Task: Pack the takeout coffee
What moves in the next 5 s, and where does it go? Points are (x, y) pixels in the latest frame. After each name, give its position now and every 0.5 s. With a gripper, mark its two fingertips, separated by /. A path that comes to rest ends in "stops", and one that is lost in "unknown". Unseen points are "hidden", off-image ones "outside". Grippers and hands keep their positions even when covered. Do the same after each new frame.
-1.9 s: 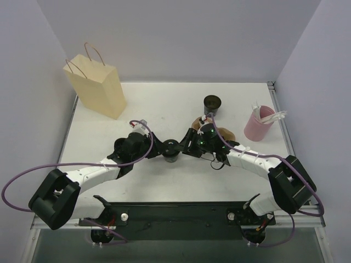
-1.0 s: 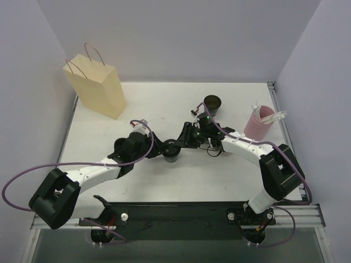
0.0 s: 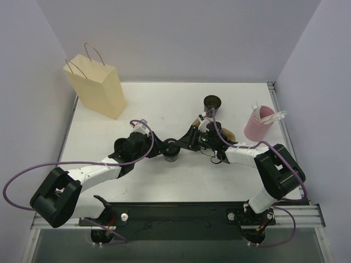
robot's right gripper: (176, 146)/(178, 147) (176, 146)/(178, 147) (177, 148)/(182, 150) (183, 139)/(185, 140) (181, 142)/(183, 143) (180, 141)/(182, 143) (182, 143)/(184, 144) (182, 142)/(183, 143) (181, 143)/(181, 143) stops

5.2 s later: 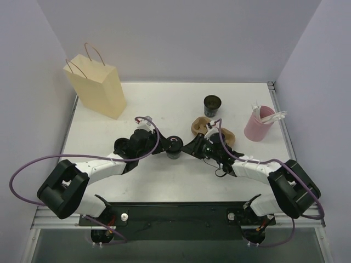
dark coffee cup with black lid: (174, 147) (178, 147) (182, 147) stops
robot's left gripper: (165, 147)/(171, 145) (169, 144)/(176, 144) (174, 143)/(180, 144) (175, 143)/(181, 144) stops
robot's right gripper: (182, 149)/(183, 150) (192, 133)/(195, 135) (189, 138)/(192, 140) (189, 136)/(191, 137) (190, 135)/(192, 136) (189, 135)/(191, 136) (190, 134)/(192, 135) (190, 137)/(192, 138) (192, 136)/(194, 137) (192, 135)/(194, 136) (191, 137)/(192, 139)

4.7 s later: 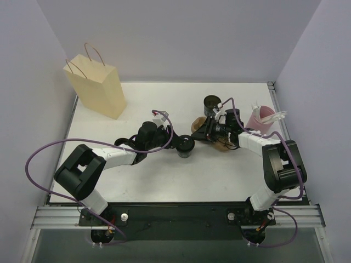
dark coffee cup with black lid: (185, 146) (185, 146) (185, 146) (185, 146) (184, 147) (183, 149) (182, 149) (183, 146) (183, 146) (183, 146) (197, 151)
robot's left gripper: (177, 143)/(183, 143) (177, 143)/(183, 143) (177, 143)/(183, 143) (177, 143)/(183, 143) (177, 143)/(183, 143) (174, 145)/(182, 145) (164, 145)/(176, 145) (153, 143)/(170, 144) (136, 154)/(153, 157) (133, 156)/(151, 160) (133, 156)/(150, 160)
robot's right gripper: (191, 136)/(193, 138) (192, 139)/(193, 140) (192, 139)/(193, 139) (193, 141)/(193, 141) (192, 140)/(193, 140) (194, 136)/(197, 138) (199, 138)/(206, 141) (193, 144)/(207, 143) (181, 142)/(197, 138) (176, 144)/(191, 138) (186, 151)/(201, 147)

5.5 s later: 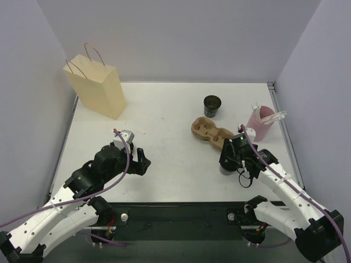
dark coffee cup with black lid: (229, 164) (242, 159) (246, 160) stops
tan paper bag with handles: (97, 87) (97, 87) (97, 87) (97, 87) (97, 87) (97, 87) (98, 88) (120, 101) (145, 113) (156, 120) (159, 123)
robot's left gripper: (133, 156)/(150, 161) (131, 156)/(149, 161) (118, 144)/(139, 142) (106, 98)/(126, 97) (101, 73)/(119, 75) (105, 77)/(117, 79) (112, 78)/(113, 78) (133, 86)/(133, 86) (156, 107)/(156, 107) (170, 121)/(170, 121) (166, 113)/(177, 118)
robot's right gripper: (223, 159)/(239, 162) (240, 150)/(255, 158) (243, 151)/(262, 160) (233, 143)/(253, 150) (222, 147)/(241, 150) (220, 145)/(239, 146) (221, 145)/(239, 146) (223, 147)/(241, 148) (229, 155)/(248, 157) (233, 157)/(253, 161) (233, 155)/(253, 159)

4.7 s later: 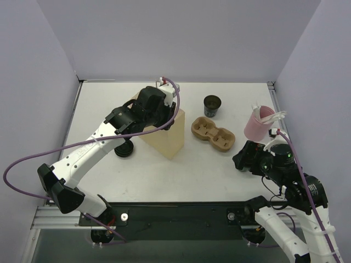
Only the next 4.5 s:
brown cardboard cup carrier: (213, 133) (213, 133) (213, 133) (213, 133) (213, 133) (212, 133) (212, 130) (215, 125) (218, 116) (217, 116)
robot's left gripper: (169, 119)/(174, 122) (158, 108)/(174, 115) (118, 132)/(139, 139) (119, 147)/(138, 154) (119, 147)/(138, 154) (120, 147)/(138, 154) (120, 147)/(139, 154) (117, 147)/(136, 151) (105, 117)/(125, 113) (109, 96)/(127, 94)
robot's right gripper: (234, 158)/(254, 162) (232, 142)/(251, 147) (216, 125)/(232, 131) (209, 123)/(222, 131) (209, 126)/(218, 132) (211, 128)/(217, 132) (212, 125)/(216, 128) (215, 120)/(220, 123) (220, 111)/(225, 115) (215, 112)/(221, 115)

